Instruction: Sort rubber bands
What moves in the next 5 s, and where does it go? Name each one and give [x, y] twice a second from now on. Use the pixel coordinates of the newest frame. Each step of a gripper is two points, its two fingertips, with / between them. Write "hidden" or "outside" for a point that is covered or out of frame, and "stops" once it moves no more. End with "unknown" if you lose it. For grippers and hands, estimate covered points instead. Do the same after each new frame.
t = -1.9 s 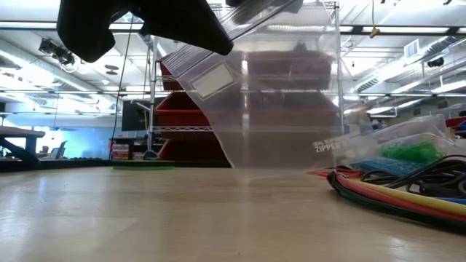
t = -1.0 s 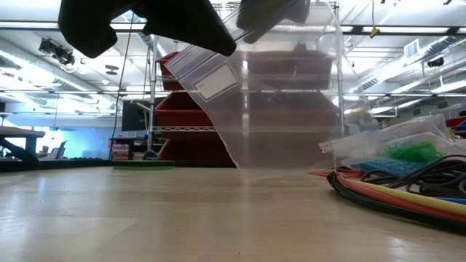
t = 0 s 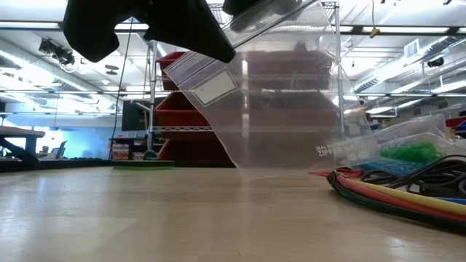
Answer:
clear zipper bag: [275, 90] [276, 90] [277, 90] [285, 87] [280, 89] [279, 88] [278, 88] [276, 87] [270, 88] [257, 77] [246, 70]
robot's left gripper: [231, 56]/[231, 56] [232, 55]/[232, 55] [233, 57]/[233, 57] [243, 52]/[243, 52] [235, 55]/[235, 55] [245, 36]/[245, 36] [245, 37]/[245, 37] [250, 41]/[250, 41] [252, 40]/[252, 40] [254, 34]/[254, 34] [248, 16]/[248, 16]
robot's right gripper: [229, 15]/[233, 28] [240, 26]/[244, 37] [245, 27]/[248, 38] [249, 21]/[252, 33] [260, 25]/[261, 36] [268, 25]/[269, 36] [281, 27]/[281, 38] [287, 27]/[286, 44] [273, 27]/[273, 42] [269, 32]/[271, 40] [266, 29]/[266, 29]

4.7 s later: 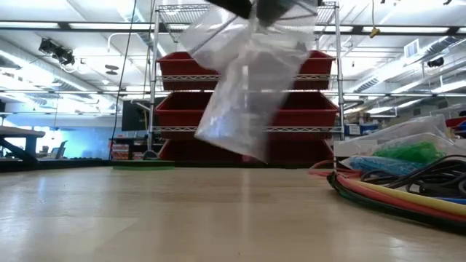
clear zipper bag: [249, 69] [243, 70] [238, 71] [229, 68] [215, 60] [201, 53] [192, 49] [188, 46] [186, 42] [183, 36] [182, 37]
robot's left gripper: [255, 14]/[255, 14] [246, 15]/[246, 15] [233, 25]/[230, 26] outside outside outside outside outside outside outside outside
robot's right gripper: [262, 25]/[263, 29] [269, 31]/[269, 31] [284, 44]/[284, 44] [257, 0]/[257, 0] outside outside outside outside outside outside outside

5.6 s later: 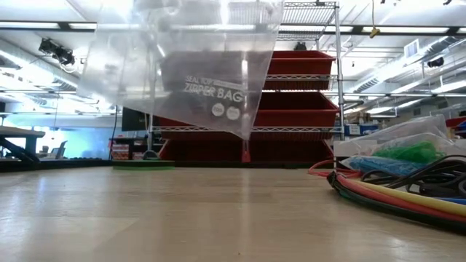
clear zipper bag: [186, 45] [180, 46] [178, 48] [188, 52] [180, 50] [167, 47] [157, 52] [159, 48] [161, 49] [169, 56] [189, 62]
robot's right gripper: outside outside outside outside [251, 10]/[251, 10] outside outside outside outside [231, 28]/[231, 28] [241, 16]/[241, 16]

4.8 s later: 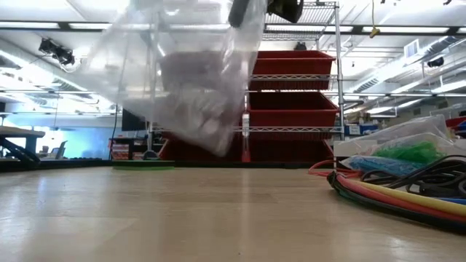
clear zipper bag: [178, 58] [205, 67] [232, 75] [249, 79] [256, 75] [278, 64] [286, 66] [279, 86] [268, 109] [266, 117] [277, 98]
robot's left gripper: outside outside outside outside [224, 24]/outside [209, 53]/[207, 38] [225, 42]/[225, 42] [201, 63]/[201, 63] [211, 92]/[211, 92] [210, 127]/[210, 127] [223, 103]/[223, 103]
robot's right gripper: [233, 25]/[233, 25] [255, 17]/[255, 17] [257, 21]/[257, 21] [263, 28]/[263, 28] [261, 30]/[261, 30] [253, 21]/[253, 21] [244, 14]/[244, 16] [252, 15]/[255, 21] [267, 11]/[272, 16] [329, 66]/[331, 69] [399, 159]/[392, 159]

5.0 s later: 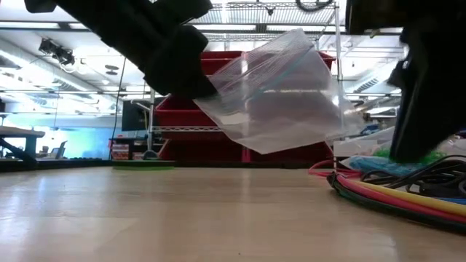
clear zipper bag: [277, 98] [277, 104] [276, 112] [280, 119] [289, 119] [289, 109] [276, 97] [221, 93] [206, 100] [272, 63] [248, 57]
black rubber band: [415, 176] [415, 177] [388, 142] [313, 79] [261, 48] [249, 24] [228, 8] [195, 4] hidden [200, 7] [201, 13]
robot's left gripper: [223, 103]/[223, 103] [223, 102]/[223, 102] [227, 109]/[227, 109] [229, 114]/[229, 114] [233, 117]/[233, 117] [239, 110]/[239, 110] [210, 81]/[210, 81] [160, 73]/[160, 73] [152, 81]/[152, 81] [184, 35]/[184, 35] [167, 19]/[167, 19]
robot's right gripper: [399, 159]/[392, 159] [417, 219]/[413, 216] [378, 134]/[378, 134] [263, 13]/[263, 13] outside outside outside outside outside outside outside

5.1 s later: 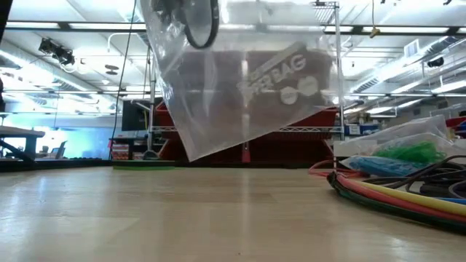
clear zipper bag: [239, 58] [120, 84] [129, 84] [138, 84] [143, 90] [143, 98] [168, 98] [198, 96] [228, 90] [246, 86] [239, 87]
black rubber band: [202, 15] [116, 98] [127, 127] [138, 150] [146, 161] [153, 182] [183, 183] [214, 179] [234, 160] [249, 146] [251, 150]
black rubber band: [438, 173] [438, 173] [438, 173] [438, 168] [438, 146] hidden hidden hidden hidden hidden [188, 164]
robot's left gripper: [167, 19]/[167, 19] [112, 33]/[112, 33] [115, 32]/[115, 32] [123, 30]/[123, 30] [126, 33]/[126, 33] [125, 65]/[124, 64] [145, 61]/[145, 61] [140, 54]/[139, 54] [150, 33]/[150, 33] stops

